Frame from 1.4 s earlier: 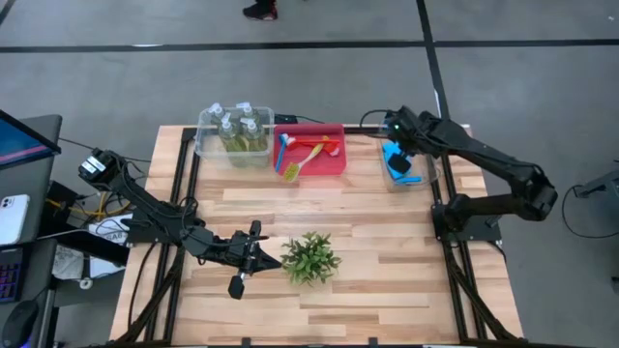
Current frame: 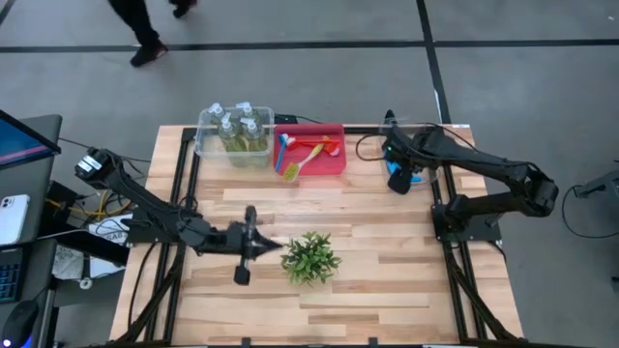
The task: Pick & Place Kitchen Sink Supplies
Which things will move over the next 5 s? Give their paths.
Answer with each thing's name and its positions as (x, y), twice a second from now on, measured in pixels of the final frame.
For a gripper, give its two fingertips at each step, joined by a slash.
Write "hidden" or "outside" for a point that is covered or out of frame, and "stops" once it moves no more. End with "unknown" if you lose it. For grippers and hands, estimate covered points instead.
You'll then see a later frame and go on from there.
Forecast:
clear plastic container: (408, 153) (399, 164) stops
blue sponge: (399, 156) hidden (392, 167) stops
blue sponge: (398, 163) hidden (389, 175) stops
blue sponge: (406, 177) (396, 192) stops
robot's left gripper: (283, 251)/(283, 251) (241, 249)/(241, 249) (229, 217)/(229, 217) (227, 199)/(227, 199) stops
robot's right gripper: (400, 167)/(405, 157) (370, 194)/(372, 183) (388, 214)/(385, 201) (386, 243)/(381, 230) (381, 240)/(379, 229) stops

